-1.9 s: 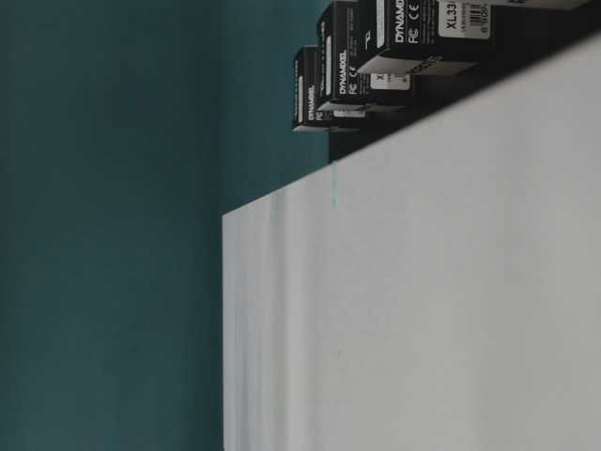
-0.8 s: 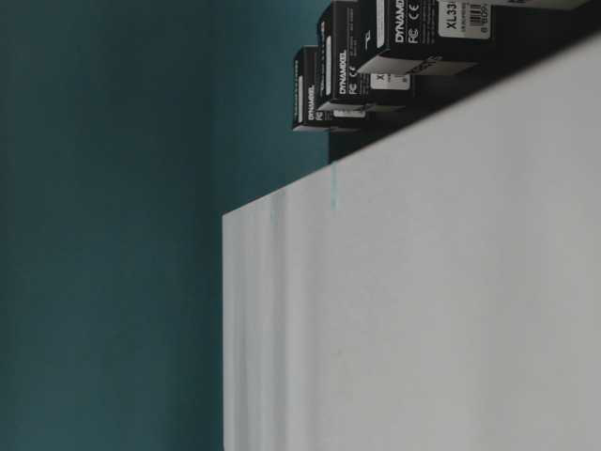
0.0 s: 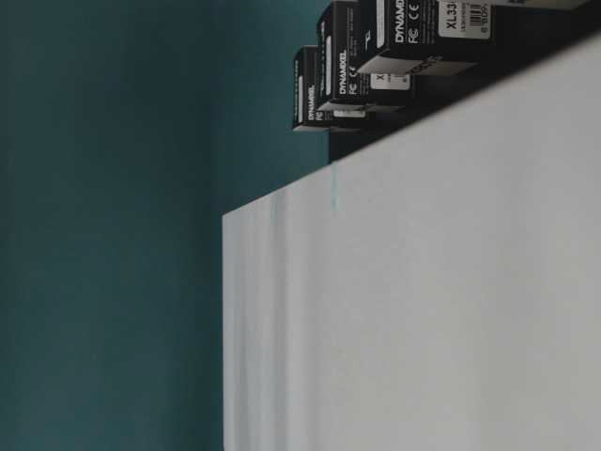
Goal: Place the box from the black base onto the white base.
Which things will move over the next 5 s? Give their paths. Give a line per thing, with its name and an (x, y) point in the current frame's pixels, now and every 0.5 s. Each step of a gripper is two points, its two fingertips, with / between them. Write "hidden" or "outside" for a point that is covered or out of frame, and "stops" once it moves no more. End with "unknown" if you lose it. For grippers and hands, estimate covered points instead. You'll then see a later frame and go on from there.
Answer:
black Dynamixel box: (333, 88) (333, 88) (333, 88) (333, 88) (333, 88) (333, 88) (333, 88) (304, 91) (234, 98) (169, 147) (151, 205)
black robot gripper: outside outside (339, 9)/(318, 22) (354, 30)/(330, 48) (356, 55)/(332, 71) (356, 79)/(332, 94) (352, 78)/(334, 89) (320, 81)/(307, 89) (250, 87)/(240, 95) (184, 139)/(179, 143) (166, 200)/(162, 201)

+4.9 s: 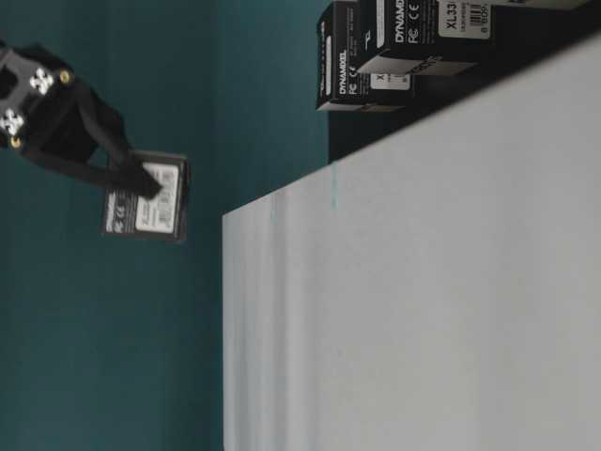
black Dynamixel box: (146, 196) (166, 232) (182, 246) (191, 250) stops
black robot gripper: (161, 191)/(157, 193) (183, 226)/(179, 226) (199, 241)/(195, 240) (208, 245)/(203, 244) (211, 248)/(205, 247) (214, 257)/(205, 254) (183, 255)/(177, 252) (102, 181)/(111, 176) (70, 104)/(90, 100) (90, 88)/(109, 85) (99, 81)/(118, 76)

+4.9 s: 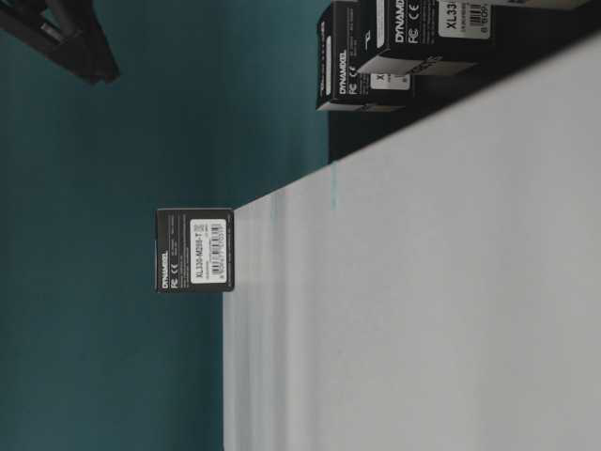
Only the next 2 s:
black robot gripper: (100, 81)/(118, 76) (98, 81)/(116, 77) (98, 81)/(116, 77) (110, 68)/(124, 64) (121, 56)/(132, 51)

